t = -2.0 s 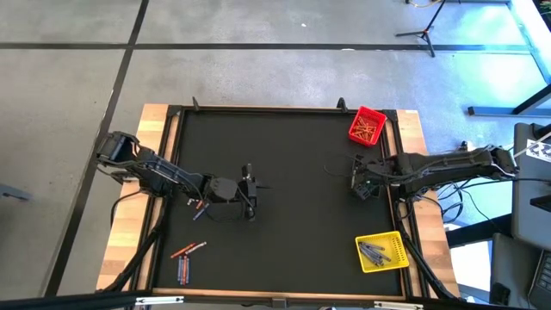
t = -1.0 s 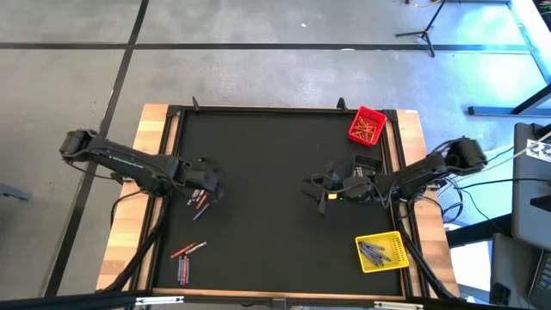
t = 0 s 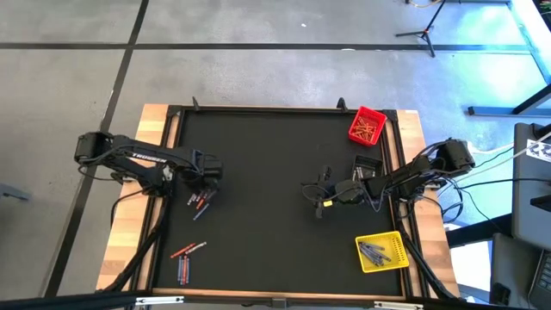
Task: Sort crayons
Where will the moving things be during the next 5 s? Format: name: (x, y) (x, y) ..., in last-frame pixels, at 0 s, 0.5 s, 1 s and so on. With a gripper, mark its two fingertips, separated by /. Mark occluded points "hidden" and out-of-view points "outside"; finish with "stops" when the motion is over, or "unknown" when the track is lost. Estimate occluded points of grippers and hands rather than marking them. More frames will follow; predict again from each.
gray crayon: (193, 197) (196, 201) (197, 200) (195, 198) (210, 191) (225, 184) (240, 183) (255, 185) (269, 187) stops
left gripper: (191, 190)/(209, 197) (191, 195)/(206, 199) (191, 196)/(201, 200) (193, 197)/(197, 200) (208, 190)/(211, 193) (224, 183)/(226, 185) (240, 181)/(241, 184) (256, 183)/(257, 186) (272, 185)/(272, 189) stops
right gripper: (300, 183)/(301, 187) (300, 183)/(301, 187) (300, 183)/(301, 187) (300, 183)/(301, 187) (301, 182)/(301, 189) (301, 181)/(301, 190) (298, 180)/(298, 192) (293, 179)/(291, 193) (288, 178)/(285, 195) (274, 179)/(271, 195) (267, 183)/(265, 193)

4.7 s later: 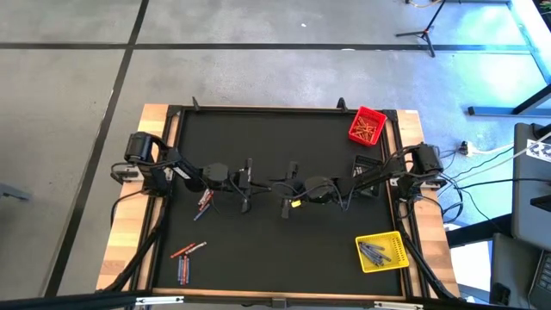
gray crayon: (266, 189) (267, 189) (282, 179) (293, 171) (302, 172) (331, 174) (355, 176) hidden hidden hidden hidden
left gripper: (269, 186)/(269, 189) (269, 185)/(269, 191) (264, 170)/(265, 184) (251, 150)/(255, 169) (252, 163)/(255, 178) (259, 175)/(259, 187) (260, 174)/(260, 186) (258, 173)/(258, 185) (253, 171)/(252, 183) (233, 179)/(236, 189) (213, 188)/(220, 194)
right gripper: (268, 180)/(265, 195) (266, 185)/(265, 192) (280, 177)/(280, 180) (292, 169)/(291, 173) (301, 169)/(301, 173) (331, 171)/(330, 176) (356, 172)/(354, 179) (352, 167)/(348, 183) (336, 161)/(328, 187) (322, 165)/(318, 186) (308, 168)/(307, 184)

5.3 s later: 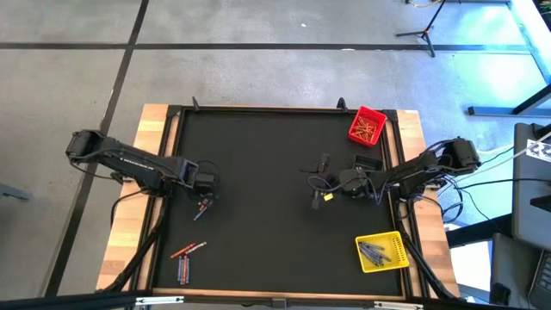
gray crayon: (205, 195) (203, 195) hidden (233, 181) (252, 184) (273, 185) (290, 182) (309, 177) (328, 172) (362, 173) (362, 179)
gray crayon: (208, 196) (212, 200) (215, 204) stops
orange crayon: (206, 201) (207, 206) (209, 213) (206, 220) (203, 228) (202, 232) stops
blue crayon: (201, 212) (206, 217) (214, 227) (219, 234) (221, 237) stops
left gripper: (201, 193)/(211, 198) (201, 192)/(207, 196) (203, 189)/(207, 193) (219, 183)/(221, 186) (253, 182)/(254, 186) (276, 184)/(276, 187) (281, 183)/(281, 188) (278, 181)/(279, 189) (275, 180)/(277, 190) stops
right gripper: (300, 171)/(301, 183) (300, 171)/(301, 183) (300, 171)/(301, 184) (300, 171)/(301, 185) (298, 175)/(299, 192) (288, 180)/(289, 195) (293, 179)/(293, 189) (310, 174)/(310, 182) (327, 170)/(326, 175) (362, 171)/(361, 175) (362, 177)/(360, 181)

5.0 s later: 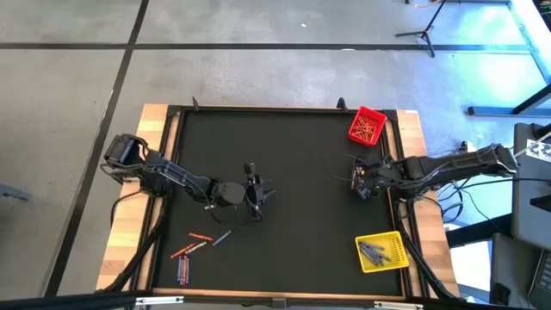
gray crayon: (215, 205) (215, 205) (215, 205) hidden hidden (215, 205) hidden hidden (247, 199) (254, 192) (257, 193)
left gripper: (274, 180)/(275, 190) (274, 180)/(275, 190) (273, 178)/(275, 189) (257, 183)/(260, 193) (232, 189)/(235, 199) (217, 200)/(220, 208) (217, 202)/(218, 207) (225, 202)/(226, 205) (248, 197)/(248, 201) (257, 190)/(257, 194) (260, 191)/(260, 195)
right gripper: (362, 177)/(360, 181) (363, 173)/(360, 184) (349, 164)/(344, 184) (323, 164)/(319, 178) (310, 175)/(306, 189) (309, 177)/(305, 189) (309, 177)/(305, 189) (308, 176)/(304, 190) (300, 178)/(298, 196) (283, 185)/(283, 203) (263, 182)/(266, 200)

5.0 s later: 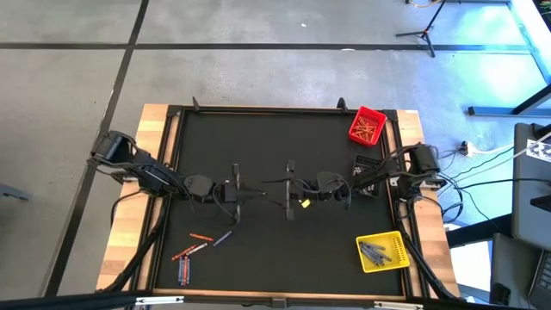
gray crayon: (257, 193) (261, 190) (279, 180) (309, 171) hidden hidden hidden hidden (367, 180) stops
left gripper: (260, 191)/(260, 195) (260, 188)/(260, 195) (260, 182)/(261, 193) (255, 183)/(256, 194) (258, 183)/(259, 193) (258, 183)/(259, 193) (257, 183)/(258, 193) (257, 187)/(257, 197) (254, 201)/(254, 212) (237, 220)/(240, 230) (224, 229)/(230, 238)
right gripper: (263, 182)/(266, 200) (263, 188)/(263, 193) (279, 179)/(278, 182) (316, 170)/(315, 174) (353, 173)/(352, 176) (366, 176)/(363, 180) (358, 173)/(353, 186) (327, 176)/(322, 193) (297, 189)/(294, 205) (292, 206)/(292, 221) (294, 219)/(296, 232)

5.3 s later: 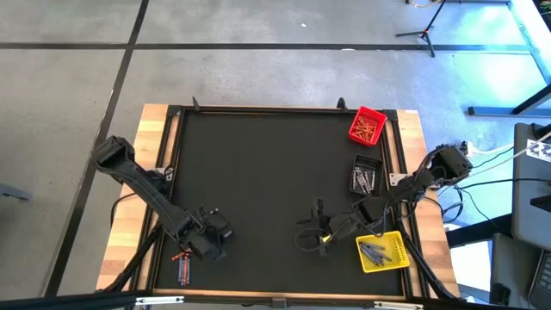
blue crayon: (222, 238) (222, 238) (223, 238) (235, 238) (249, 238) (266, 236) (280, 234) (280, 233) (298, 227) (325, 235) (351, 242)
left gripper: (220, 232)/(226, 240) (220, 234)/(225, 240) (222, 236)/(225, 239) (235, 236)/(237, 240) (249, 236)/(251, 239) (267, 234)/(268, 237) (282, 231)/(282, 236) (282, 229)/(282, 238) (276, 231)/(277, 241) stops
right gripper: (295, 223)/(298, 235) (296, 224)/(298, 236) (296, 224)/(298, 236) (296, 224)/(298, 236) (293, 225)/(295, 238) (286, 227)/(289, 241) (281, 229)/(284, 242) (281, 231)/(282, 235) (297, 226)/(298, 229) (323, 232)/(325, 236) (349, 239)/(351, 244)

